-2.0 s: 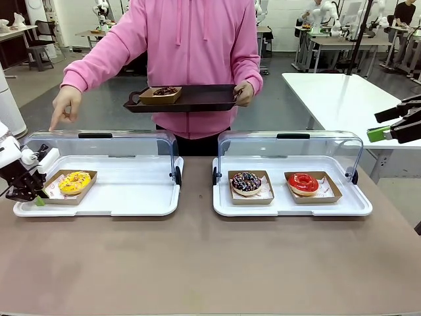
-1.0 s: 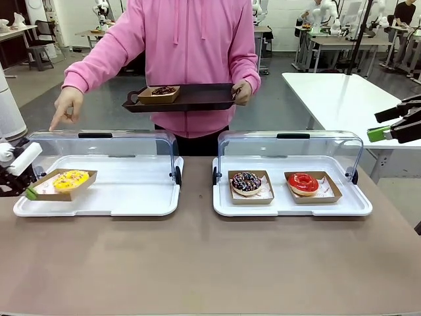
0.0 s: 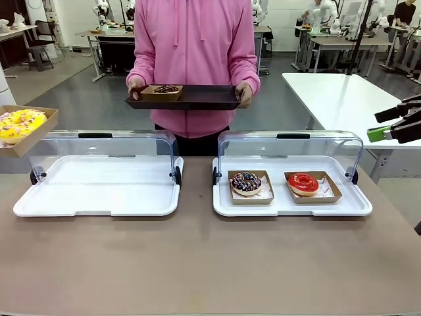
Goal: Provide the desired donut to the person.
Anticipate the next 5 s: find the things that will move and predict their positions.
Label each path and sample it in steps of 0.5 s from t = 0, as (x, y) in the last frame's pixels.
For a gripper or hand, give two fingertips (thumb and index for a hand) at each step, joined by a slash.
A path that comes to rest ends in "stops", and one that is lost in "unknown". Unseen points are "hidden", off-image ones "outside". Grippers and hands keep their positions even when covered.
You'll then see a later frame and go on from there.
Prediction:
yellow donut in paper box: (15, 130) (17, 131) (17, 131) (17, 131) (17, 131) (28, 122) (56, 101) (84, 80) (125, 72) (176, 82) (187, 86)
chocolate donut in paper box: (162, 93) (164, 92) (163, 92) (160, 102) (158, 114) (157, 118) stops
black serving tray: (184, 97) (187, 96) (185, 96) (185, 107) (185, 119) (185, 124) stops
hand on the left: (137, 99)/(132, 101) (139, 97)/(134, 99) (138, 97)/(133, 100) (130, 109)/(125, 111) (125, 121)/(120, 121) (125, 126)/(119, 124) stops
hand on the right: (237, 95)/(238, 104) (238, 93)/(240, 103) (237, 94)/(239, 104) (245, 103)/(247, 112) (252, 113)/(255, 121) (253, 117)/(256, 125) stops
robot's left gripper: outside outside outside outside outside outside outside (7, 106)/(7, 105) (105, 72)/(105, 71) (170, 86)/(170, 86) (183, 97)/(183, 97)

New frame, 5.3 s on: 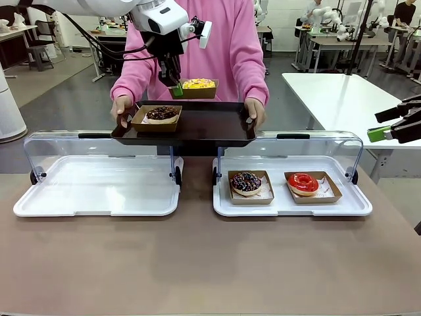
yellow donut in paper box: (194, 89) (201, 97) (210, 107) (212, 114) (211, 117) (211, 114) (210, 109) (224, 98) (262, 89) (289, 86) hidden
chocolate donut in paper box: (157, 118) (157, 118) (157, 118) (157, 118) (157, 118) (157, 115) (158, 111) (186, 104) (251, 102) (315, 104) (352, 115)
black serving tray: (185, 124) (185, 124) (185, 124) (185, 124) (184, 123) (184, 120) (184, 116) (209, 106) (261, 100) (312, 101) (343, 112)
hand on the left: (125, 126)/(118, 124) (125, 126)/(118, 124) (125, 126)/(118, 124) (125, 126)/(118, 124) (125, 126)/(118, 124) (126, 123)/(120, 121) (128, 118)/(122, 117) (158, 111)/(155, 116) (235, 111)/(235, 116) (324, 114)/(318, 119) (365, 123)/(360, 129)
hand on the right: (253, 117)/(256, 125) (253, 117)/(256, 125) (253, 117)/(256, 125) (253, 117)/(256, 125) (253, 117)/(256, 125) (252, 114)/(254, 122) (249, 109)/(251, 117) (256, 91)/(259, 100) (278, 79)/(282, 85) (290, 77)/(295, 80) outside
robot's left gripper: (181, 94)/(181, 94) (189, 104)/(189, 104) (197, 114)/(197, 114) (197, 124)/(199, 114) (194, 122)/(197, 109) (192, 125)/(195, 108) (193, 124)/(197, 108) (193, 125)/(197, 108) (193, 125)/(197, 108) (193, 119)/(192, 103) (162, 116)/(153, 101)

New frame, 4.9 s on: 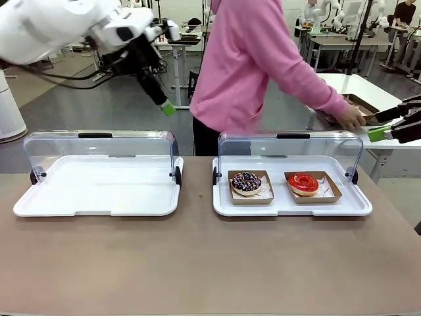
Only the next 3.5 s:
chocolate donut in paper box: (351, 113) (355, 120) (359, 122) stops
black serving tray: (343, 111) (345, 116) (349, 117) stops
hand on the left: (364, 122)/(359, 128) (369, 128)/(365, 134) (370, 128)/(366, 135) (259, 149)/(255, 156) (256, 148)/(251, 155) (241, 149)/(236, 156) (251, 151)/(246, 157) (261, 152)/(256, 158)
robot's left gripper: (170, 114)/(162, 100) (117, 143)/(105, 127) (54, 124)/(43, 111) (46, 126)/(39, 113) (40, 141)/(36, 127) (25, 139)/(18, 128) (22, 135)/(14, 124) (22, 135)/(14, 124)

